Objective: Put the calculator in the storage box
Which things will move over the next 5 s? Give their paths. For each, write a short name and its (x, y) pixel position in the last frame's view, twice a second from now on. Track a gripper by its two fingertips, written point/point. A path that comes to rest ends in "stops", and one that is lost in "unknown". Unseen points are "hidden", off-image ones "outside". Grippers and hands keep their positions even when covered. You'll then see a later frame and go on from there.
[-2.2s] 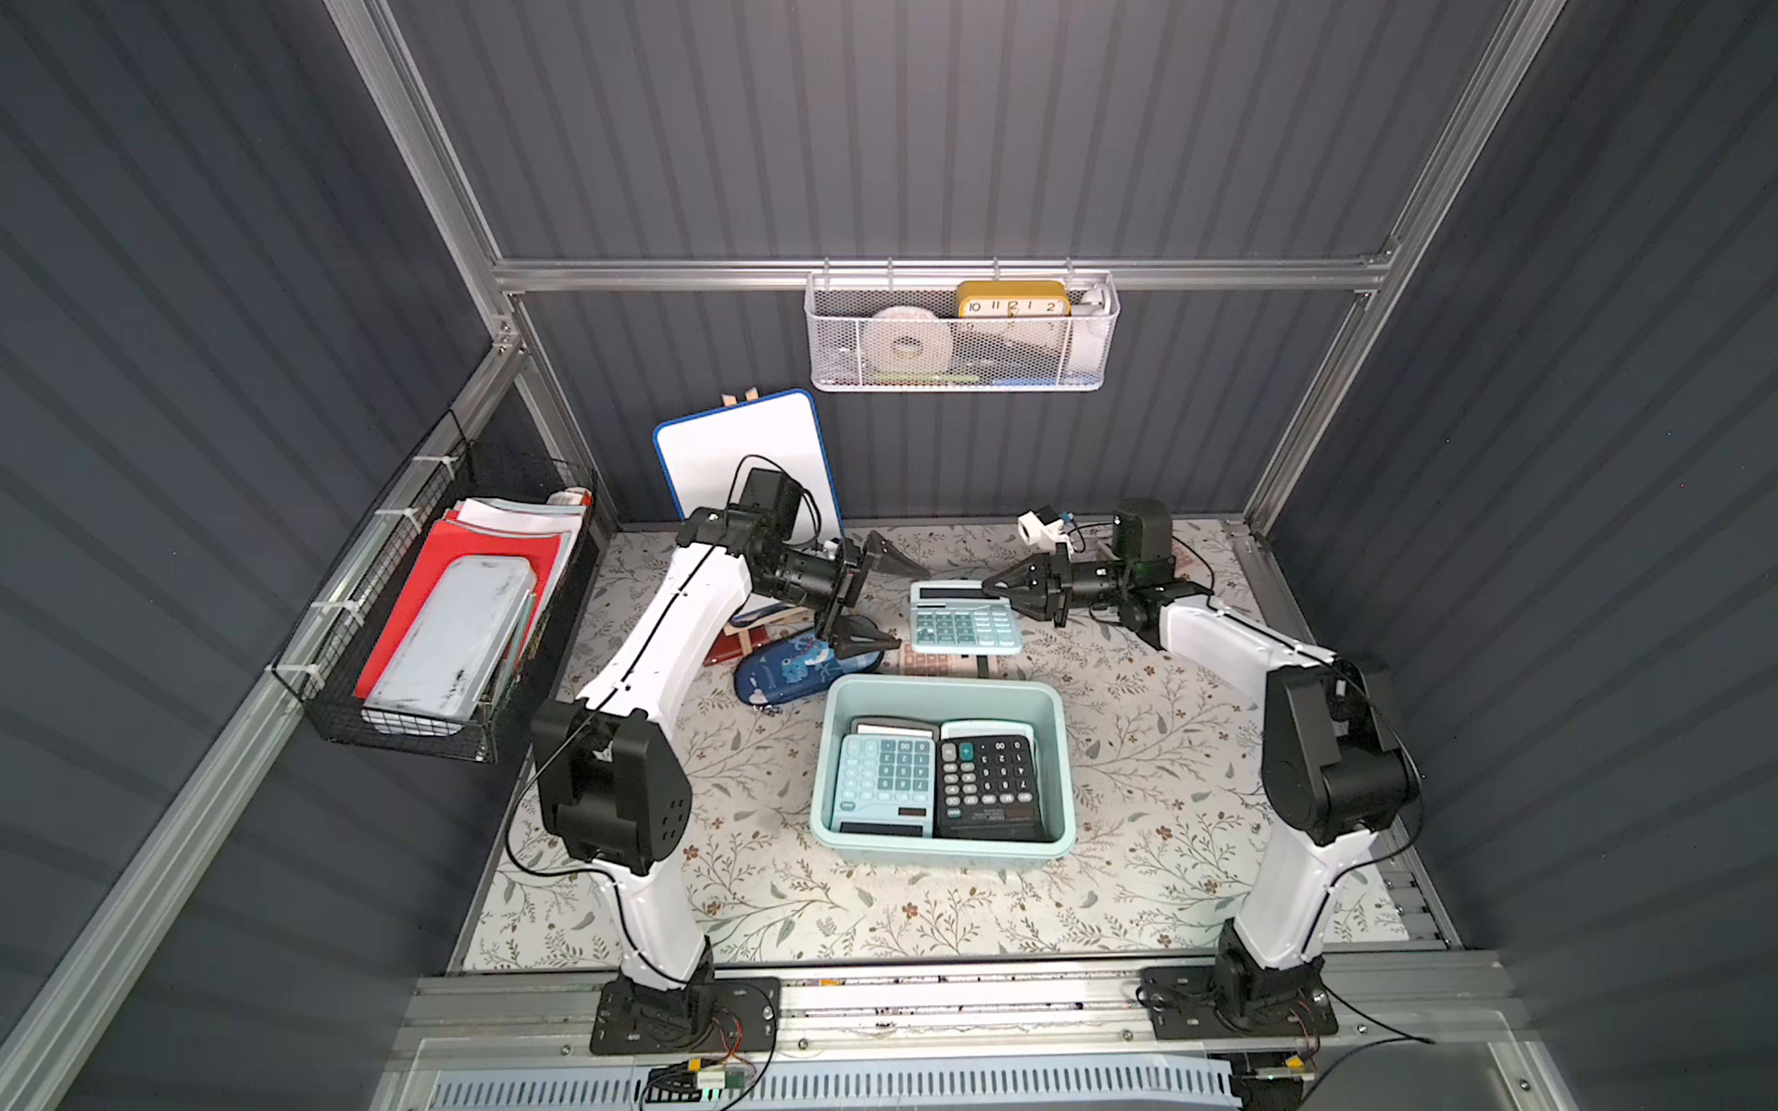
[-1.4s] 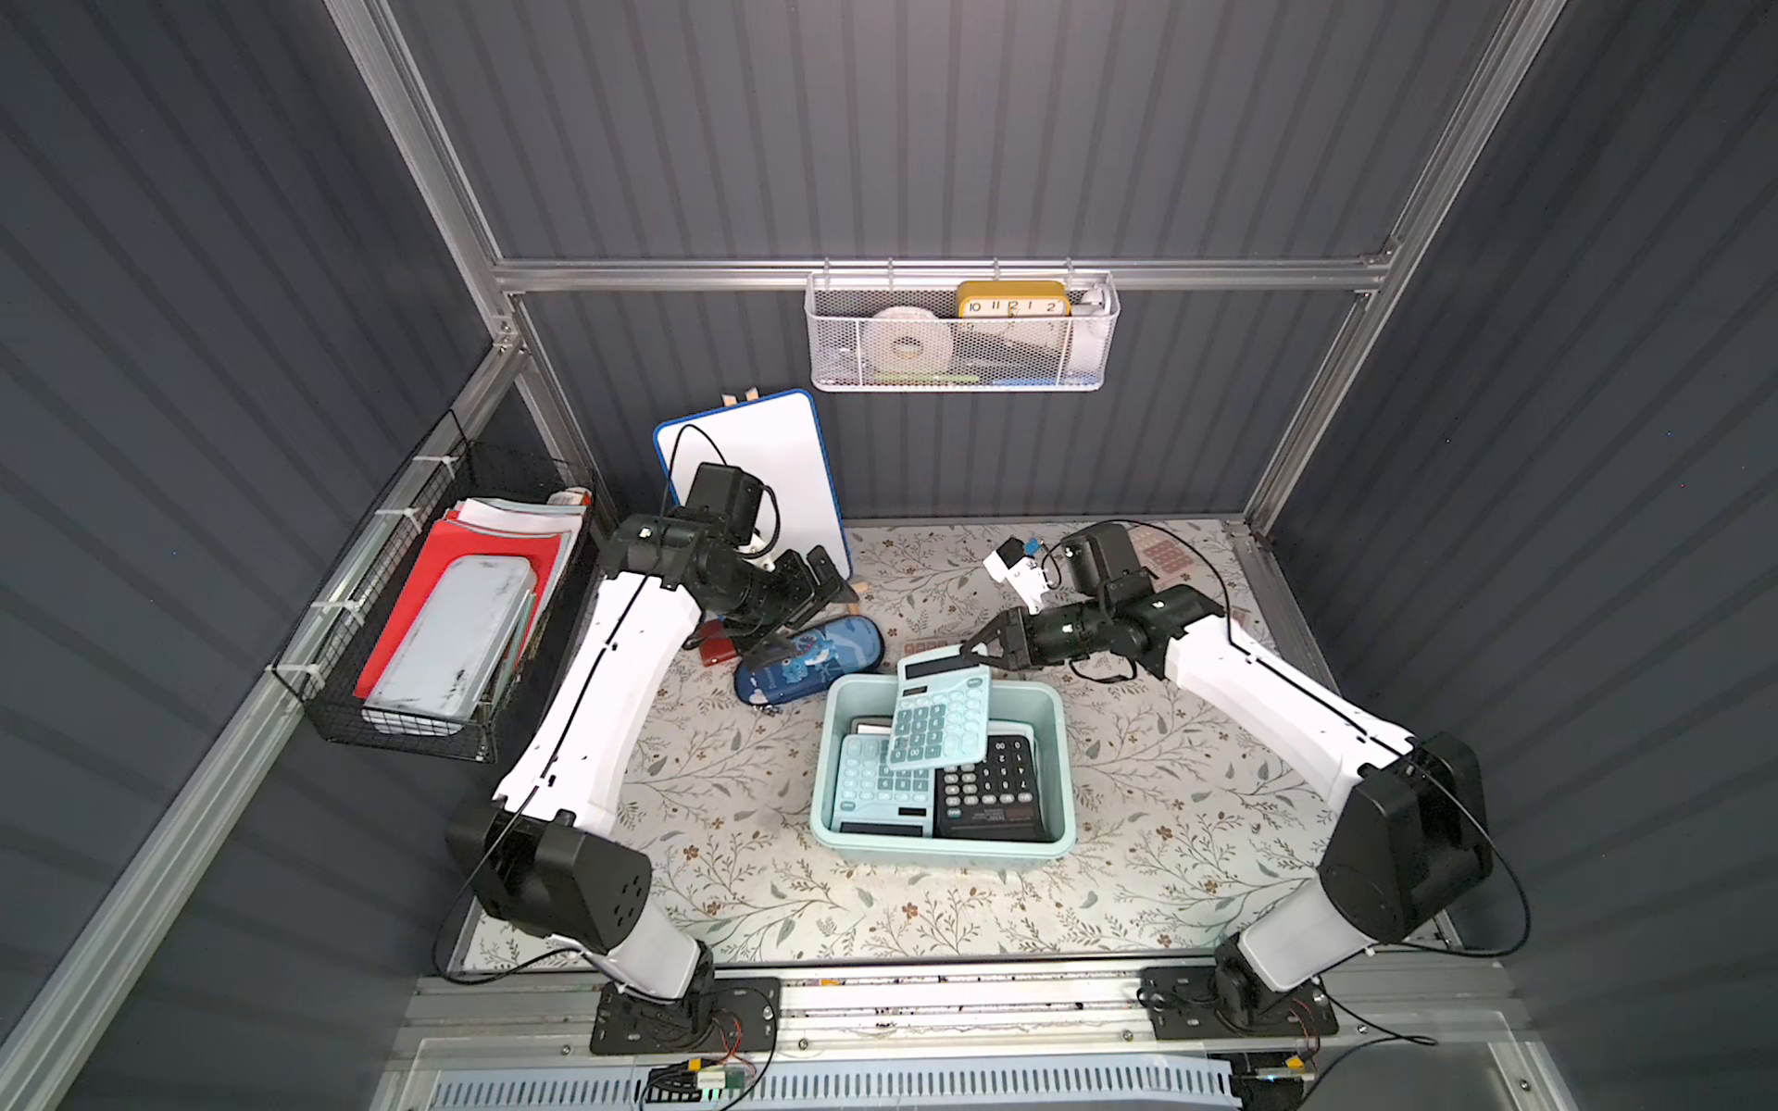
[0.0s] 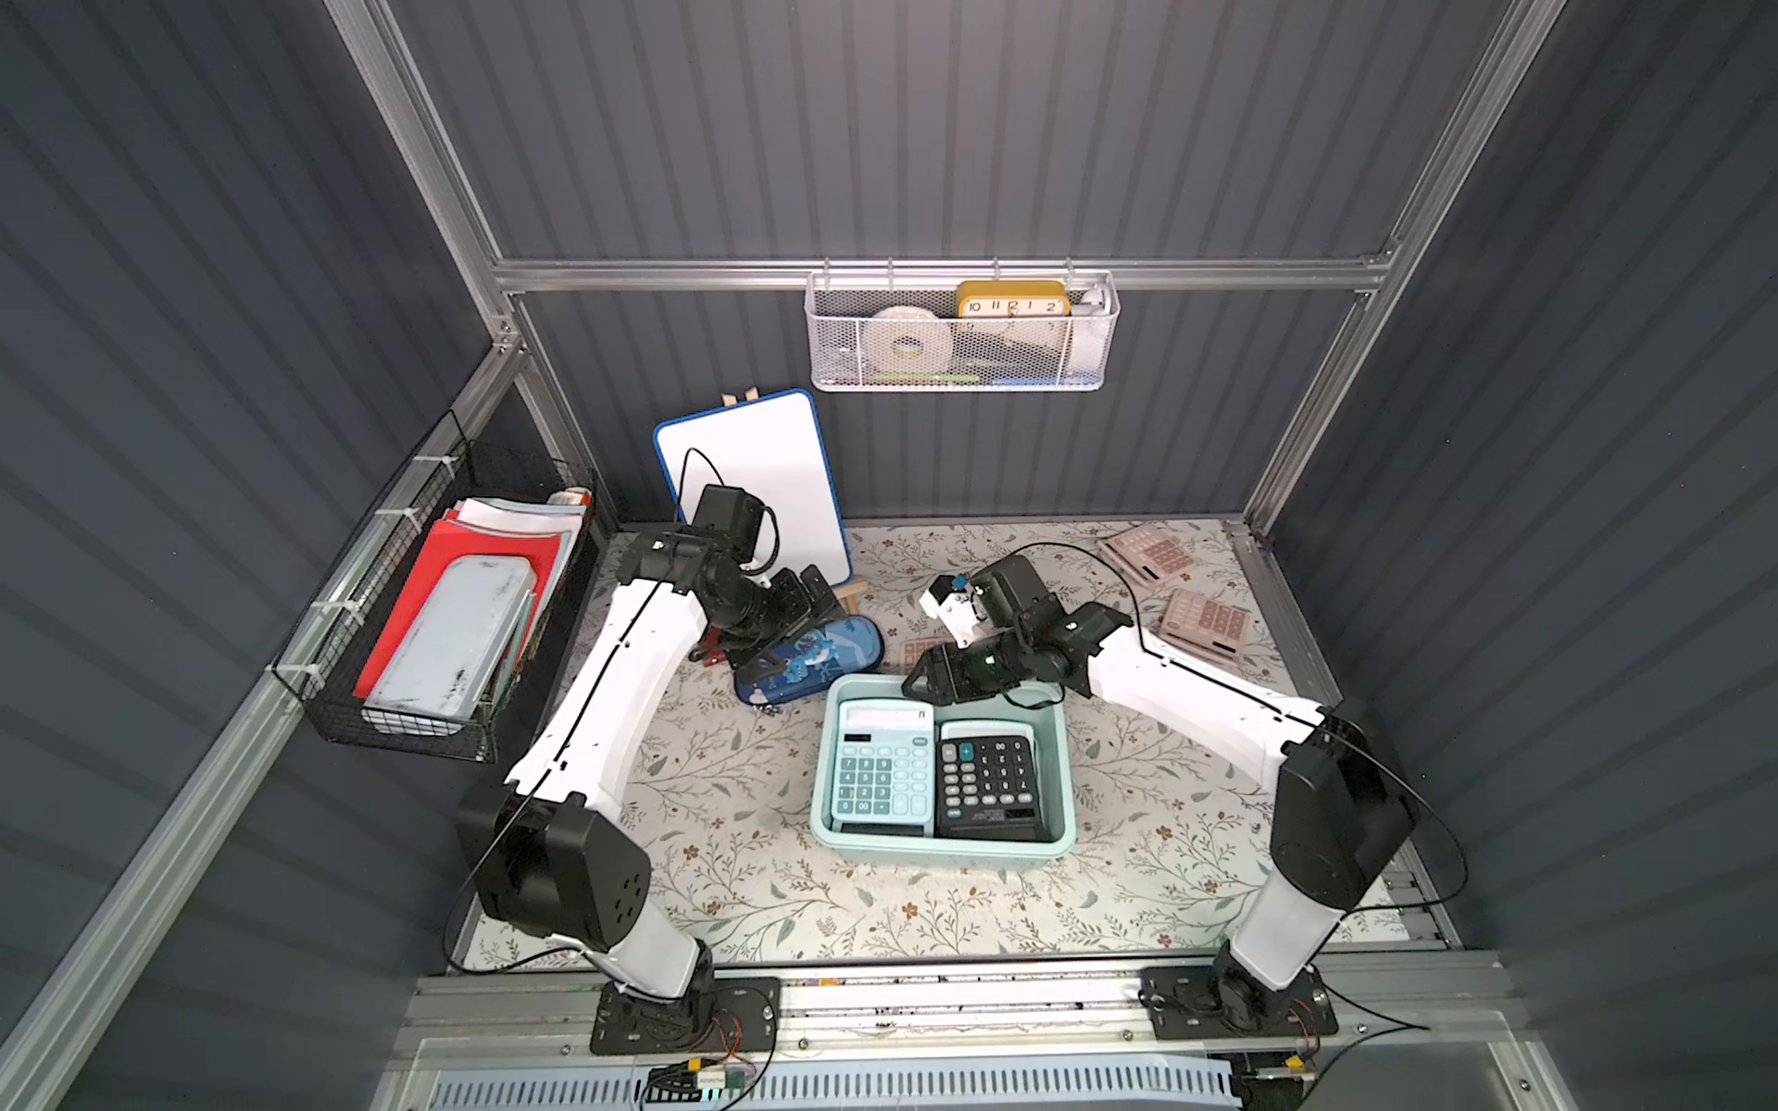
light blue calculator: (883, 761) (883, 761) (883, 761) (883, 761) (875, 763) (859, 767) (834, 767) stops
light blue calculator: (886, 778) (886, 778) (886, 778) (886, 778) (878, 779) (862, 780) (836, 780) stops
black calculator: (989, 780) (989, 780) (989, 780) (989, 780) (981, 778) (965, 775) (942, 775) stops
mint green storage box: (942, 769) (942, 769) (942, 769) (942, 769) (935, 769) (920, 769) (895, 769) stops
robot's left gripper: (783, 662)/(840, 616) (779, 682)/(836, 637) (789, 704)/(846, 659) (798, 713)/(856, 671) (808, 717)/(863, 672) (791, 714)/(848, 670) (768, 697)/(825, 653) (766, 646)/(822, 603) (802, 622)/(855, 581) (807, 610)/(859, 569) (807, 607)/(859, 565)
robot's right gripper: (905, 691)/(927, 685) (932, 719)/(958, 710) (947, 720)/(978, 713) (1041, 664)/(1102, 674) (1039, 705)/(1086, 728) (971, 713)/(1013, 730) (967, 706)/(1015, 720) (1101, 624)/(1153, 664) (1208, 624)/(1228, 683) (1221, 621)/(1223, 671) (1220, 619)/(1213, 668)

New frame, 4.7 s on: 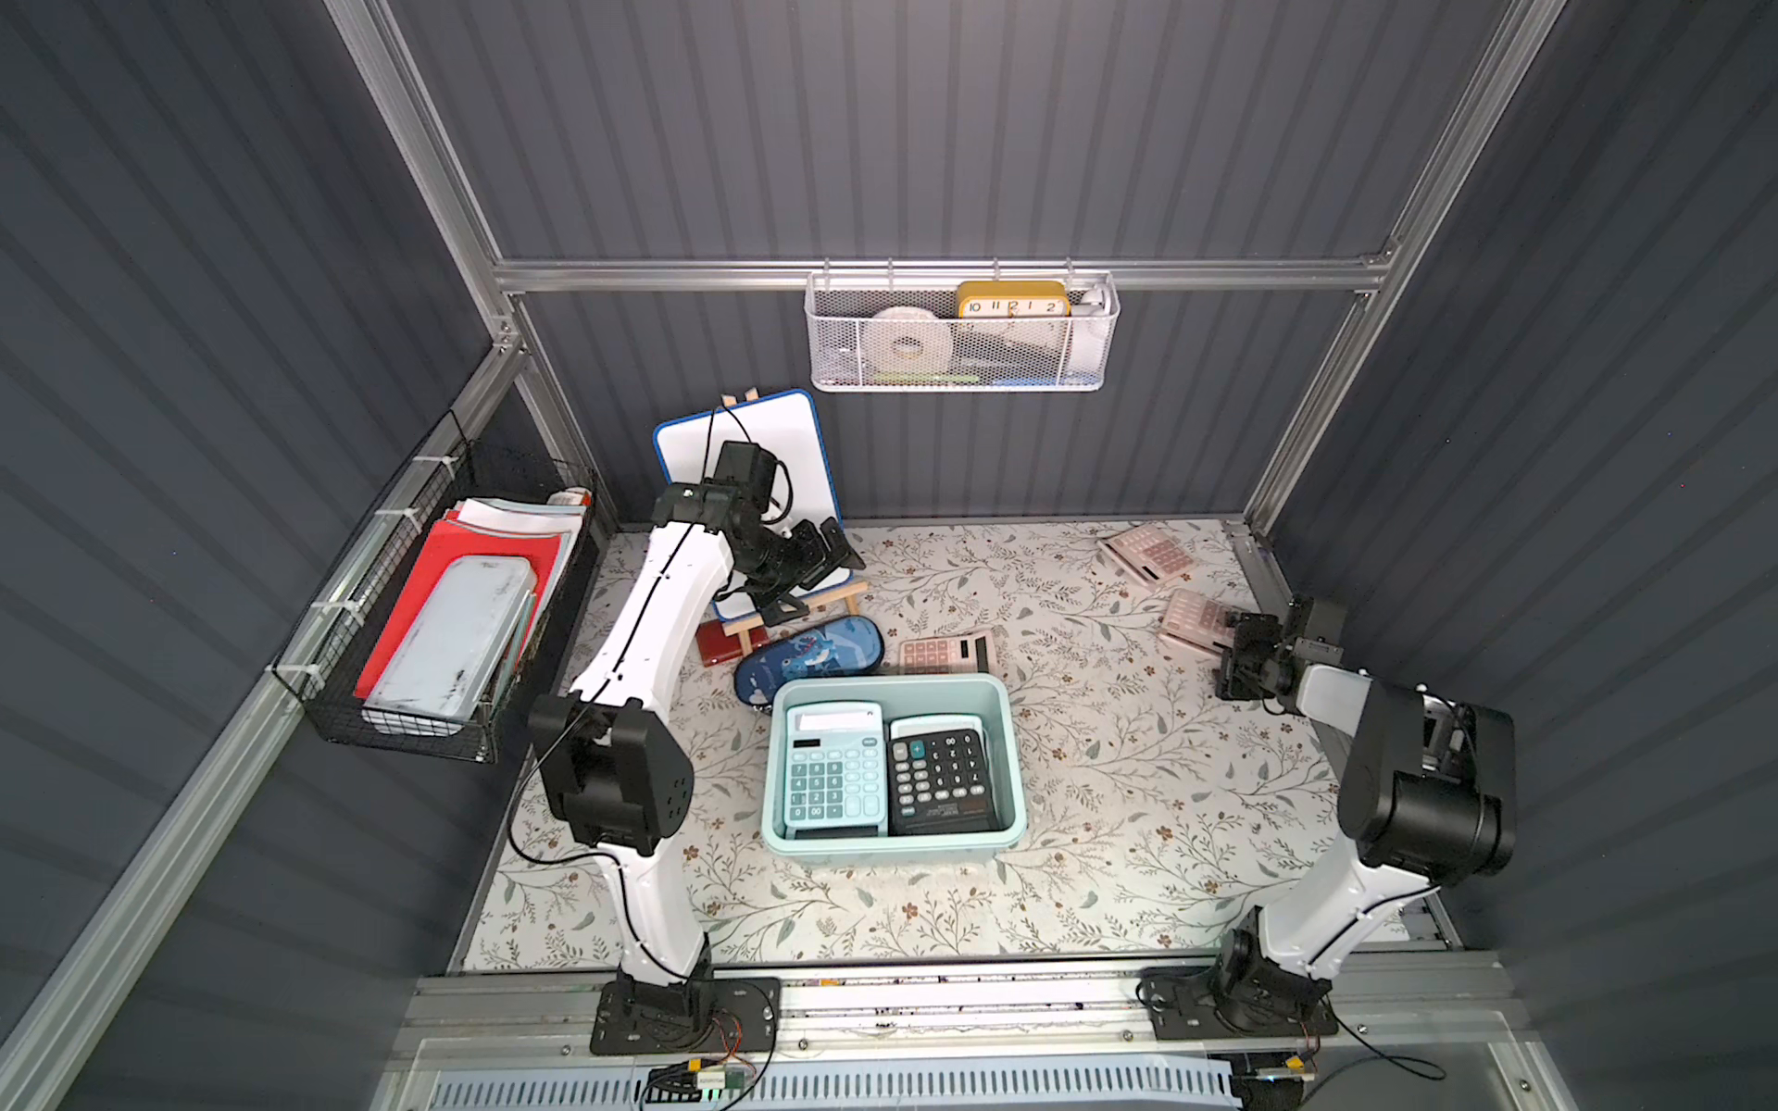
pink calculator: (1203, 625) (1203, 625) (1203, 625) (1203, 613) (1149, 593) (1062, 577) (987, 589) (951, 607) (937, 609) (932, 584) (929, 544)
robot's left gripper: (807, 608)/(859, 567) (807, 607)/(859, 565) (805, 603)/(857, 562) (805, 602)/(857, 560) (816, 600)/(866, 557) (843, 593)/(886, 548) (883, 581)/(908, 537) (892, 590)/(907, 565) (910, 584)/(915, 575) (912, 573)/(915, 568) (901, 529)/(904, 523)
robot's right gripper: (1220, 622)/(1217, 669) (1221, 611)/(1213, 668) (1207, 625)/(1198, 684) (1191, 634)/(1190, 645) (1155, 618)/(1155, 626) (1078, 602)/(1079, 609) (1008, 617)/(1009, 624) (984, 628)/(985, 635) (966, 633)/(967, 639) (964, 617)/(966, 633) (971, 567)/(975, 604)

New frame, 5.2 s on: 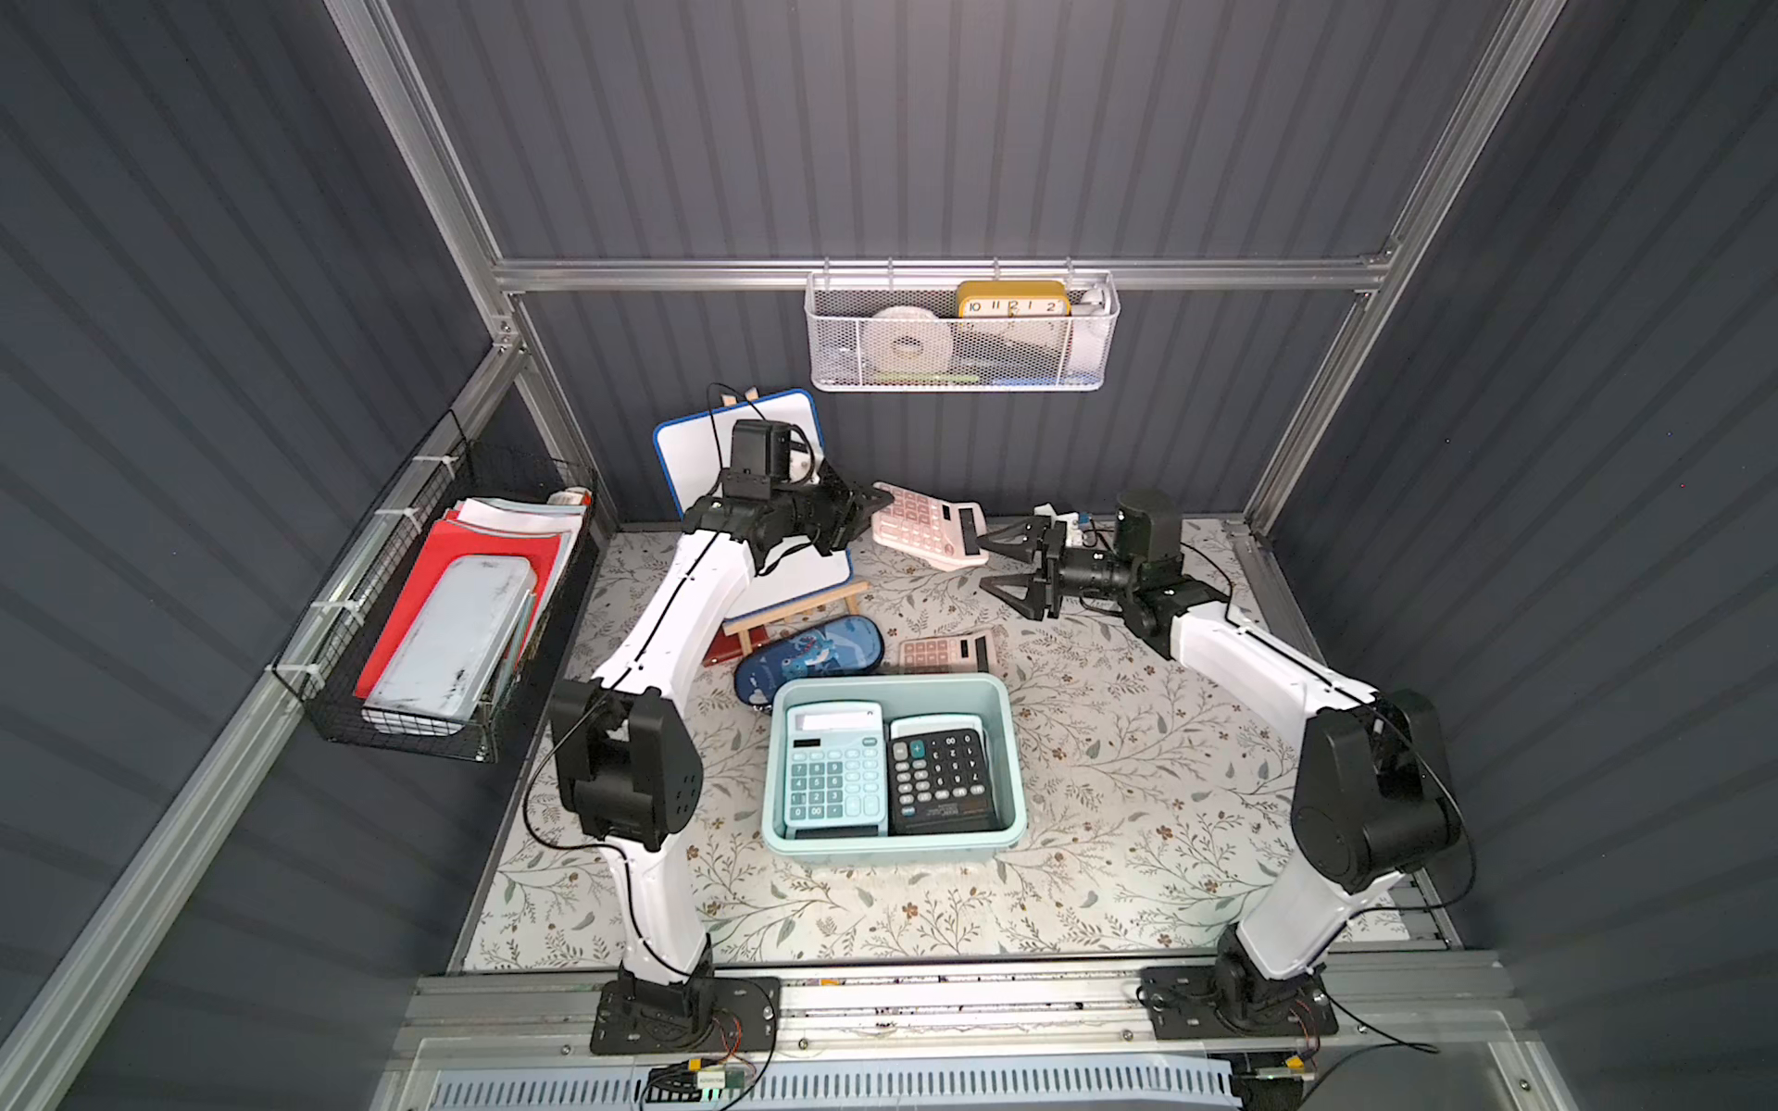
pink calculator: (928, 528) (924, 516) (927, 535) (935, 574) (943, 621) (949, 701) (946, 742) stops
robot's left gripper: (887, 508)/(890, 502) (874, 495)/(877, 489) (876, 494)/(879, 488) (859, 521)/(891, 468) (808, 560)/(856, 511) (799, 582)/(849, 534) (797, 594)/(846, 546) (797, 599)/(846, 552) (798, 596)/(847, 549) (784, 605)/(835, 559) (751, 659)/(809, 613)
robot's right gripper: (976, 546)/(980, 583) (963, 529)/(968, 554) (962, 531)/(964, 537) (975, 553)/(978, 557) (999, 616)/(1002, 617) (996, 668)/(998, 665) (974, 706)/(975, 701) (971, 706)/(972, 702) (962, 701)/(964, 695) (959, 688)/(968, 663) (961, 664)/(999, 630)

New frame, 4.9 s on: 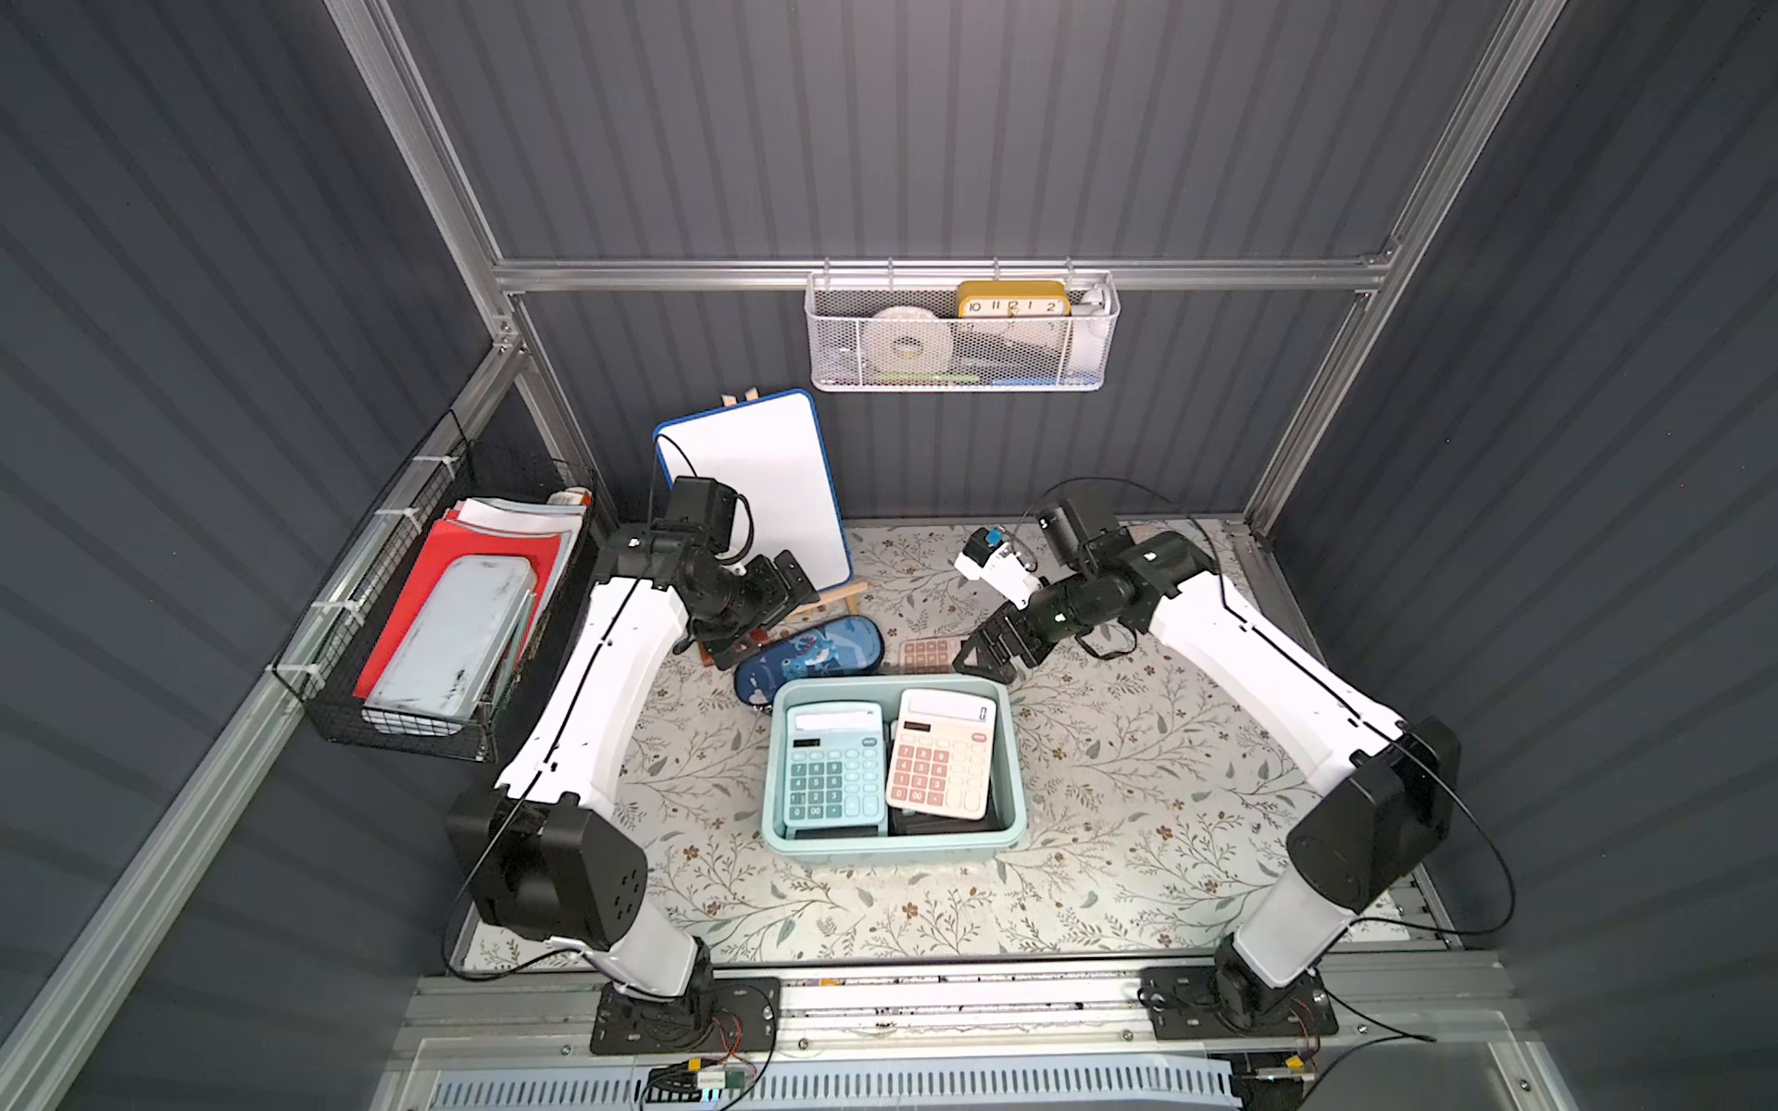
pink calculator: hidden hidden (1142, 553) (1142, 553) (1142, 553) (1142, 553) (1138, 552) (1134, 551) (1131, 550) (1080, 543) (1010, 576)
robot's left gripper: (756, 644)/(812, 598) (758, 703)/(815, 656) (795, 703)/(846, 654) (824, 675)/(874, 628) (804, 638)/(857, 594) (798, 628)/(850, 584) (797, 617)/(849, 573) (798, 616)/(849, 571) (797, 619)/(848, 574) (786, 617)/(838, 572) (774, 624)/(828, 580)
robot's right gripper: (957, 668)/(990, 628) (1000, 640)/(1050, 641) (1042, 642)/(1085, 674) (1086, 606)/(1122, 655) (1122, 577)/(1126, 638) (1134, 563)/(1116, 611) (1127, 555)/(1112, 585) (1122, 558)/(1119, 564) (1119, 566)/(1116, 572) (1101, 553)/(1100, 560) (1027, 594)/(1028, 601)

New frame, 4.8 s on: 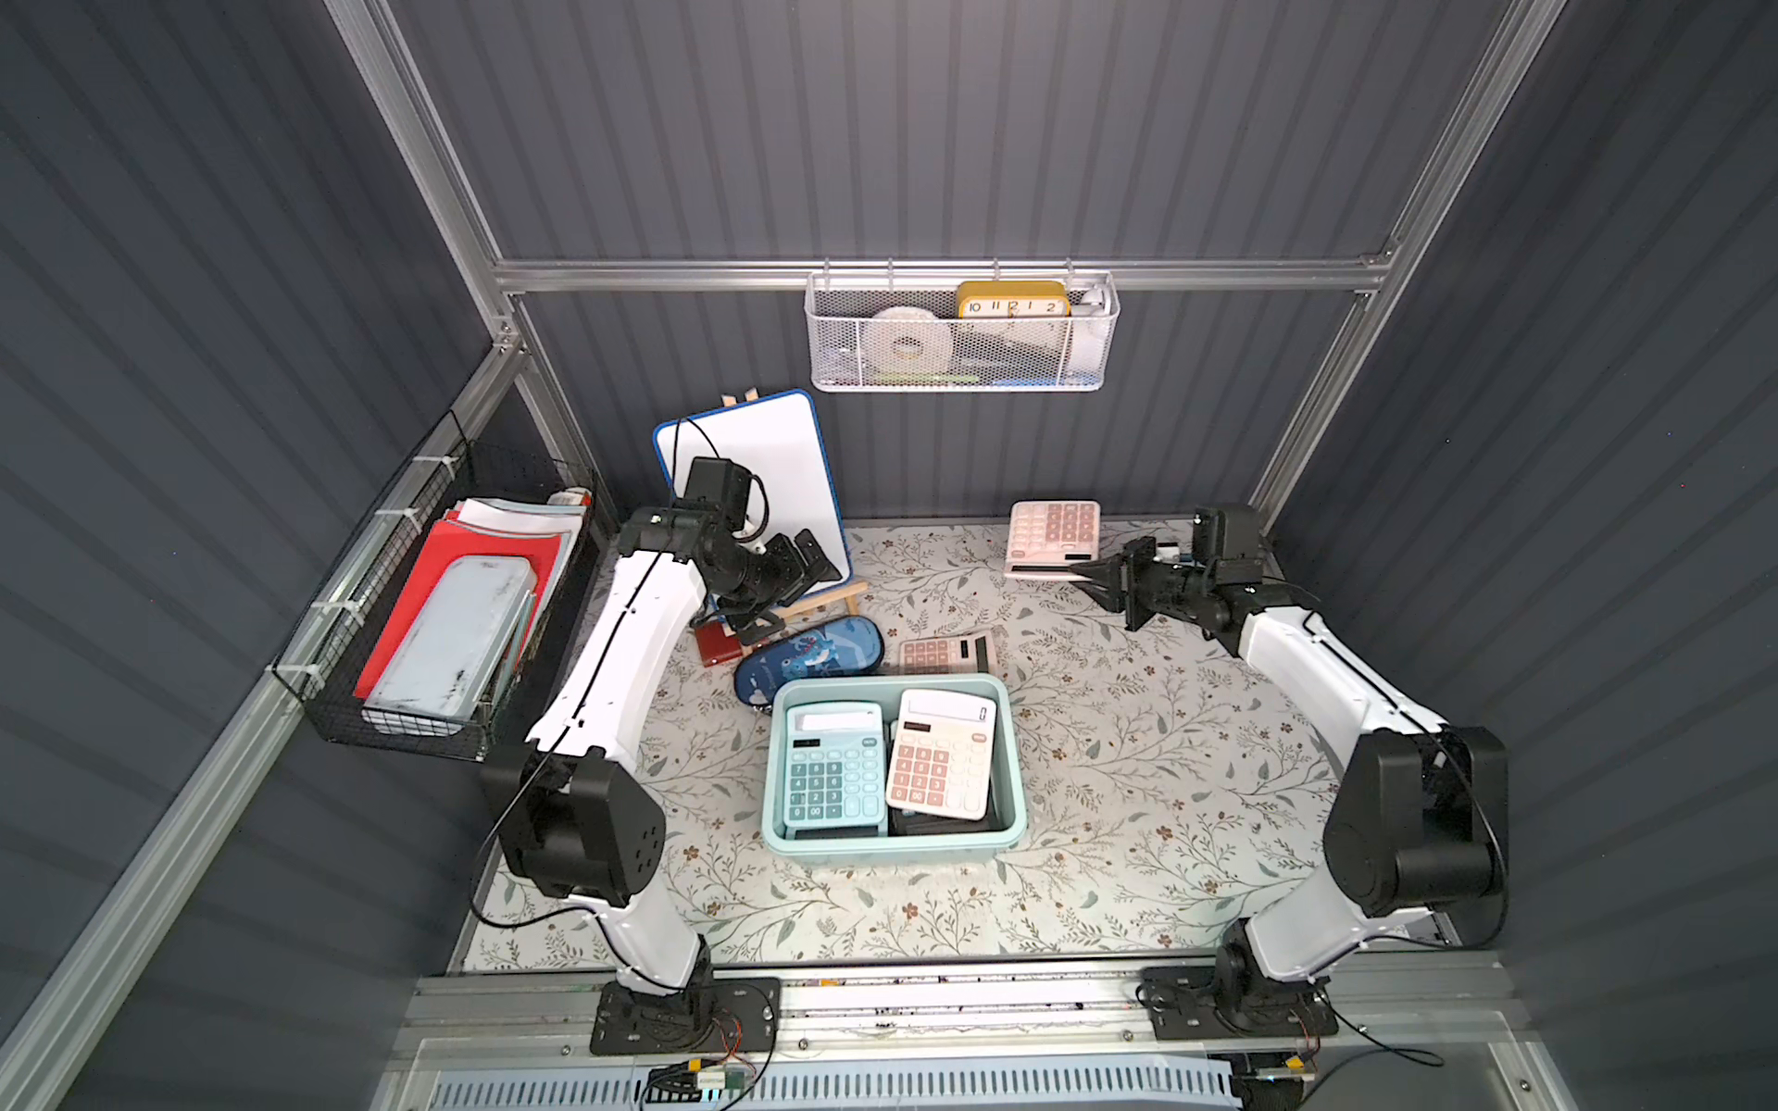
pink calculator: (1053, 539) (960, 618) (899, 684) (867, 724) (855, 755) (856, 767) (856, 767) (856, 767) (853, 768) (846, 770) (839, 772)
robot's left gripper: (782, 622)/(835, 577) (748, 617)/(797, 565) (751, 639)/(798, 586) (746, 648)/(794, 594) (741, 652)/(789, 597) (716, 667)/(766, 610) (709, 674)/(759, 617) (709, 675)/(759, 618) (697, 714)/(750, 656) stops
robot's right gripper: (1070, 570)/(1071, 577) (983, 632)/(986, 639) (945, 721)/(948, 727) (902, 749)/(907, 755) (876, 752)/(899, 784) (889, 755)/(917, 769) (902, 787)/(926, 794) (882, 790)/(903, 795) (908, 786)/(934, 785) (871, 805)/(892, 804) (875, 785)/(898, 785)

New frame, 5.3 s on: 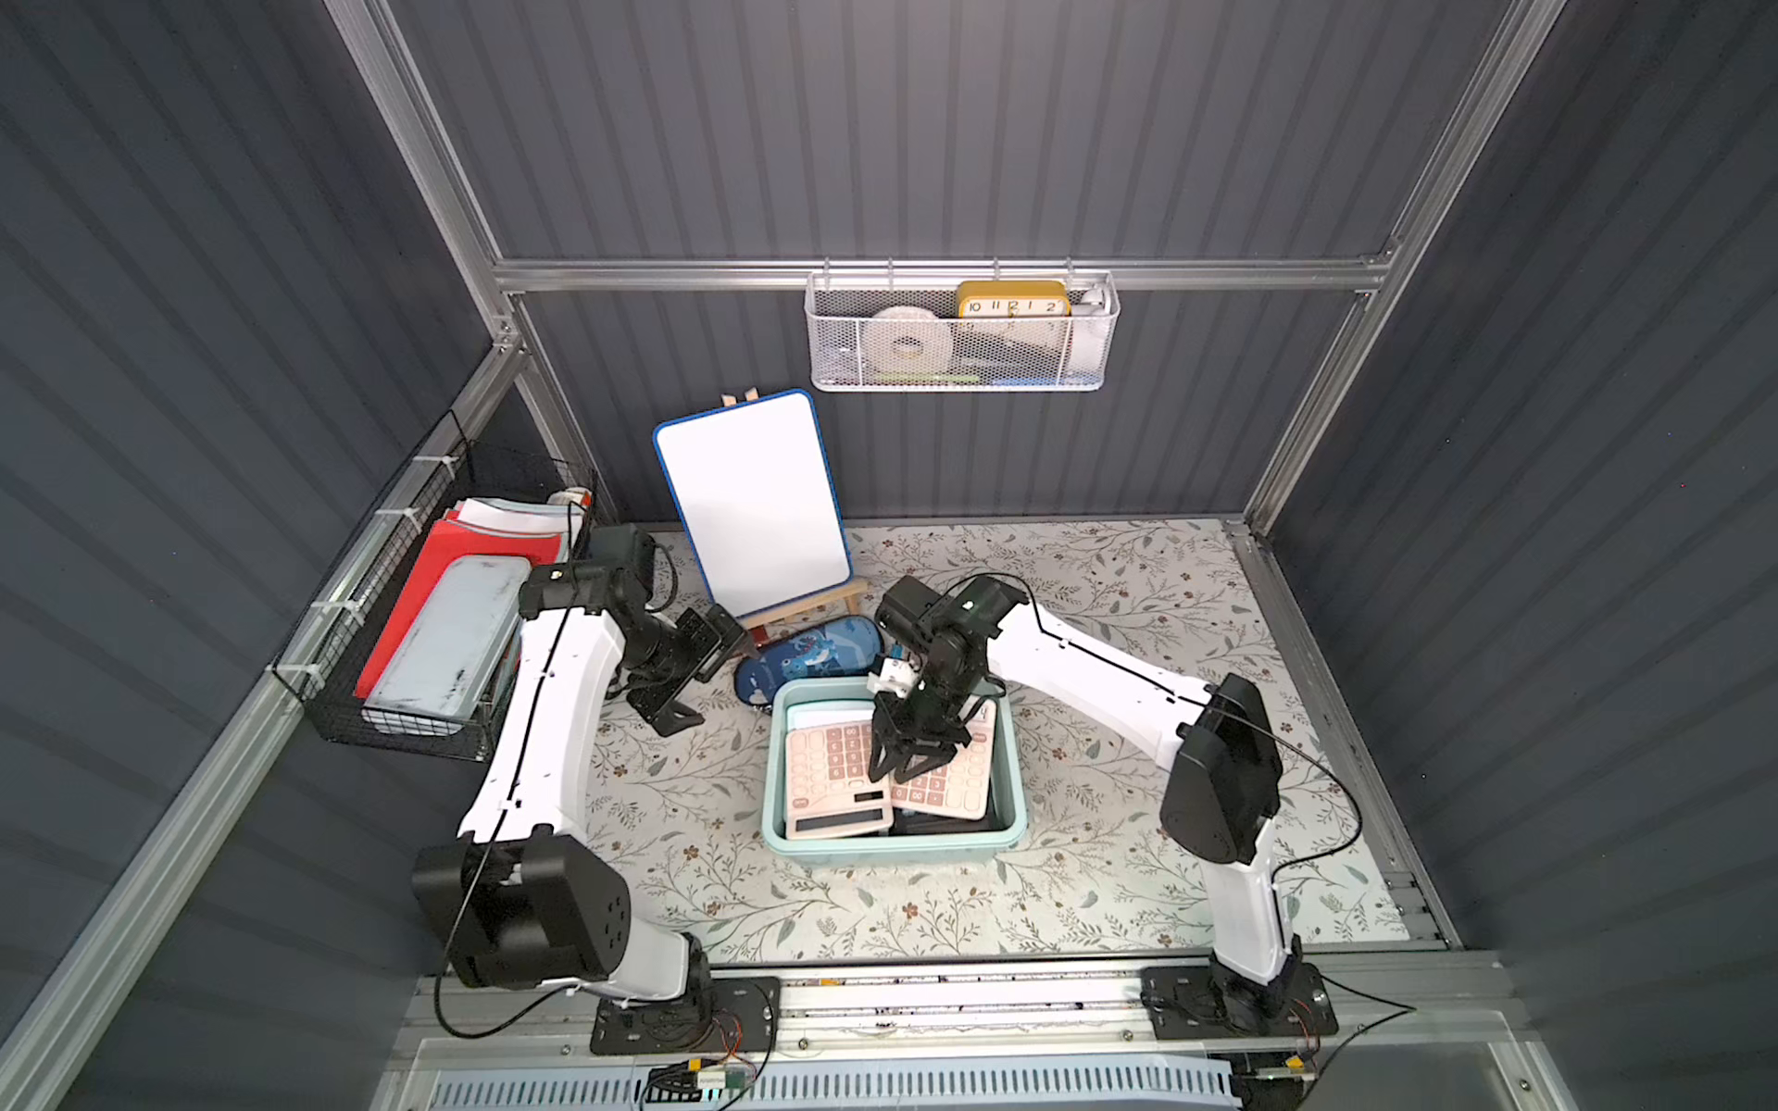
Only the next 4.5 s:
light blue calculator: (834, 767) (834, 767) (834, 767) (834, 767) (840, 766) (853, 764) (925, 746) (972, 725) (1006, 708) (1014, 705)
black calculator: (942, 775) (942, 775) (942, 775) (942, 775) (949, 773) (964, 770) (1033, 763) (1078, 754) (1109, 746) (1120, 744)
mint green storage box: (895, 769) (895, 769) (895, 769) (895, 769) (901, 769) (914, 767) (983, 758) (1029, 744) (1061, 733) (1070, 730)
pink calculator: (942, 753) (942, 753) (942, 753) (947, 753) (956, 752) (967, 750) (1036, 745) (1084, 739) (1117, 732) (1125, 728)
pink calculator: (839, 772) (834, 772) (834, 772) (834, 772) (839, 771) (851, 770) (922, 752) (970, 730) (1003, 713) (1011, 711)
robot's left gripper: (700, 717)/(752, 657) (703, 721)/(755, 661) (705, 723)/(756, 663) (706, 723)/(757, 664) (728, 747)/(776, 686) (777, 751)/(825, 693) (797, 687)/(843, 632) (780, 685)/(829, 632) (777, 673)/(825, 622) (848, 682)/(888, 632)
robot's right gripper: (871, 779)/(894, 779) (862, 791)/(886, 791) (921, 789)/(946, 786) (954, 760)/(979, 754) (999, 736)/(1036, 735) (1011, 755)/(1025, 754) (1097, 754)/(1107, 755) (1154, 753)/(1165, 756) (1170, 750)/(1181, 754) (1180, 741)/(1196, 747)

